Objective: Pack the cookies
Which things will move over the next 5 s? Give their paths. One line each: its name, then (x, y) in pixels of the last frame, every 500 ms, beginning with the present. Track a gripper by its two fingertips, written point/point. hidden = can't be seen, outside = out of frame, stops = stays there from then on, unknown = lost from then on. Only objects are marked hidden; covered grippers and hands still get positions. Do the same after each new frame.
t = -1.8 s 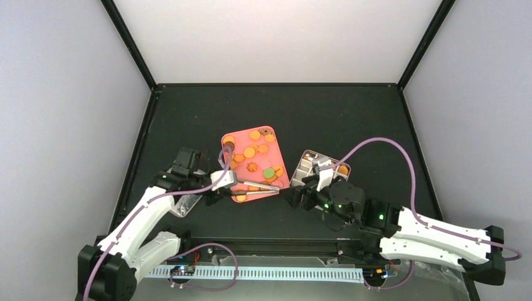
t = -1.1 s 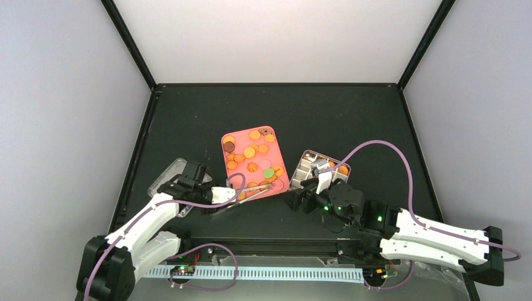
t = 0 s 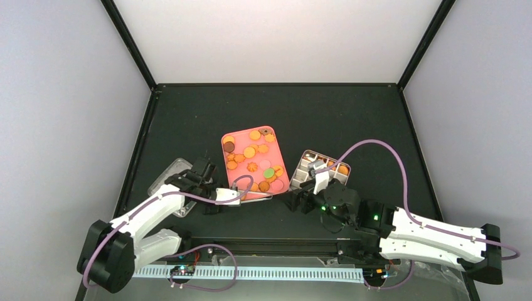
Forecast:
metal tongs: (241, 197) (242, 198) (250, 186) (259, 174) (260, 170) (260, 170) (259, 170) (258, 171) (256, 174) (261, 174) (266, 169)
robot's left gripper: (230, 199)/(229, 210) (232, 205)/(232, 205) (238, 196)/(238, 196) (248, 177)/(248, 178) (249, 181)/(249, 182) (249, 182)/(249, 182) (249, 182)/(248, 183) (248, 184)/(248, 184) (247, 186)/(247, 186) (247, 176)/(246, 182) (226, 149)/(236, 168)
robot's right gripper: (280, 187)/(301, 177) (283, 187)/(303, 177) (285, 186)/(305, 176) (280, 183)/(298, 171) (266, 161)/(282, 148) (255, 164)/(262, 153) (254, 162)/(259, 154) (253, 162)/(260, 152) (250, 161)/(254, 154) (255, 161)/(259, 157) (260, 158)/(266, 154)

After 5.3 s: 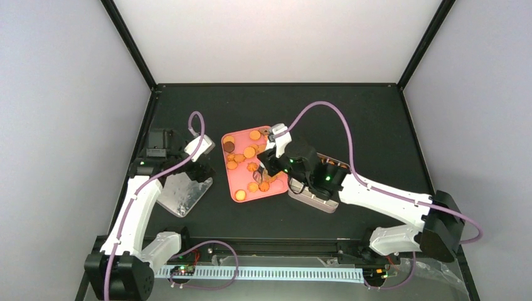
metal tongs: (266, 162) (262, 157) (268, 158) (270, 160) (270, 160) (284, 155) (305, 155) (308, 157) (308, 157) (308, 154) (307, 150)
green round cookie: hidden (269, 173) (269, 173) (270, 173) (270, 172) (282, 168) (299, 167) (305, 170) stops
robot's right gripper: (258, 149)/(265, 144) (251, 143)/(259, 138) (256, 144)/(265, 139) (260, 147)/(268, 144) (260, 146)/(268, 142) (271, 135)/(279, 131) (303, 140)/(311, 138) (308, 140)/(317, 139) (304, 141)/(315, 139) (305, 140)/(315, 138) (301, 134)/(312, 132)

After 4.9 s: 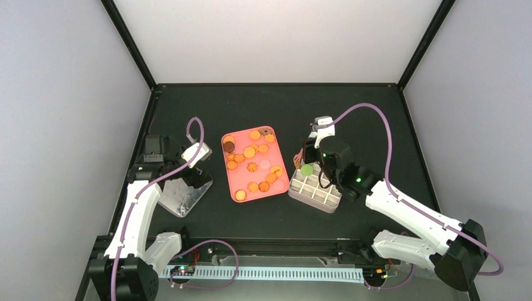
metal tongs: (307, 150) (300, 154) (277, 164) (264, 169) (261, 171) (261, 170) (265, 167) (267, 164) (266, 164) (270, 162) (273, 159)
robot's right gripper: (302, 134)/(313, 131) (302, 137)/(313, 134) (262, 159)/(271, 153) (254, 157)/(263, 151) (251, 160)/(260, 155) (251, 158)/(260, 154) (255, 156)/(258, 154) (258, 149)/(264, 146) (256, 145)/(266, 140) (261, 147)/(269, 143) (265, 144)/(270, 142)

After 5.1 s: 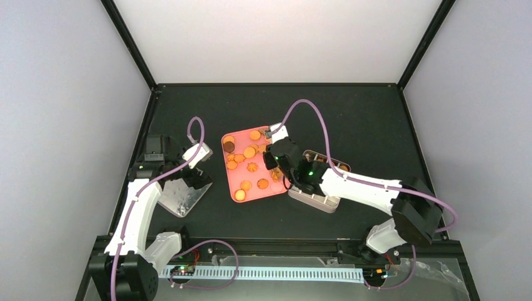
metal tongs: (274, 159) (291, 158) (308, 157) (326, 156) (322, 156) (318, 156) (314, 158) (308, 160) (308, 156) (305, 152) (295, 157)
orange oblong cookie: (276, 175) (290, 174) (305, 172) (319, 170) hidden hidden hidden hidden hidden (315, 170) hidden
robot's right gripper: (266, 142)/(271, 140) (302, 123)/(307, 123) (329, 133)/(334, 133) (325, 135)/(330, 135) (322, 135)/(332, 135) (320, 135)/(329, 135) (309, 142)/(318, 140) (301, 143)/(310, 140) (301, 138)/(310, 135) stops

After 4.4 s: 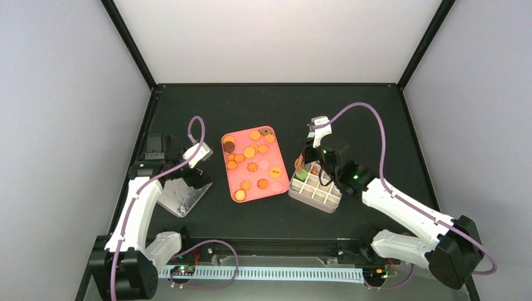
metal tongs: (307, 151) (296, 156) (286, 161) (275, 164) (265, 166) (263, 165) (262, 164) (262, 166) (262, 166) (263, 163) (258, 155)
robot's right gripper: (300, 135)/(308, 132) (299, 138)/(306, 136) (292, 141)/(300, 137) (259, 155)/(269, 149) (253, 152)/(264, 146) (253, 152)/(260, 148) (249, 149)/(255, 145) (248, 150)/(256, 146) (250, 152)/(254, 150) (252, 139)/(256, 137) (246, 143)/(252, 140)

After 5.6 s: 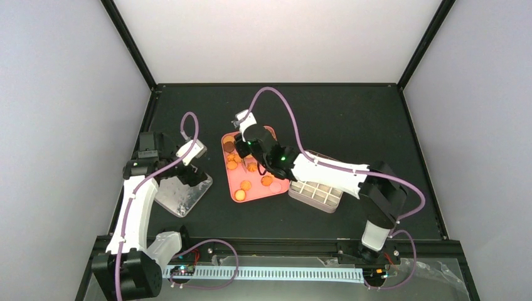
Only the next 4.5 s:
metal tongs: (244, 150) (245, 150) (251, 152) (262, 157) (269, 164) (273, 169) (276, 170) (277, 168) (274, 167) (272, 166)
robot's right gripper: (235, 132)/(243, 127) (236, 131)/(242, 127) (240, 132)/(245, 130) (253, 130)/(258, 128) (260, 140)/(264, 138) (266, 153)/(272, 150) (268, 160)/(277, 156) (271, 155)/(279, 151) (266, 152)/(274, 148) (266, 151)/(274, 147)

